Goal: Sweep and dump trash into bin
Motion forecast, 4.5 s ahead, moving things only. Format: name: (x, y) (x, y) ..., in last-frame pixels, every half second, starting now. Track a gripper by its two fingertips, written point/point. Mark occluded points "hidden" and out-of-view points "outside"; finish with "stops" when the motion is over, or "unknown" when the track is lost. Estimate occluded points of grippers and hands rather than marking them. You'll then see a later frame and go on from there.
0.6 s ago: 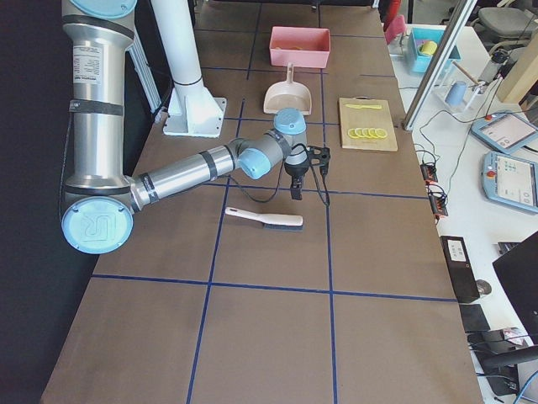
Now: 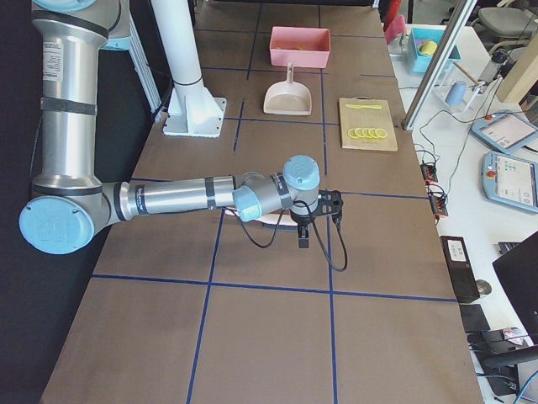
robot's right gripper: (304, 216)/(304, 242) (292, 235)/(291, 262) (292, 240)/(290, 268) (292, 249)/(289, 277) (288, 254)/(283, 283) (289, 259)/(285, 290) (292, 262)/(289, 294) stops

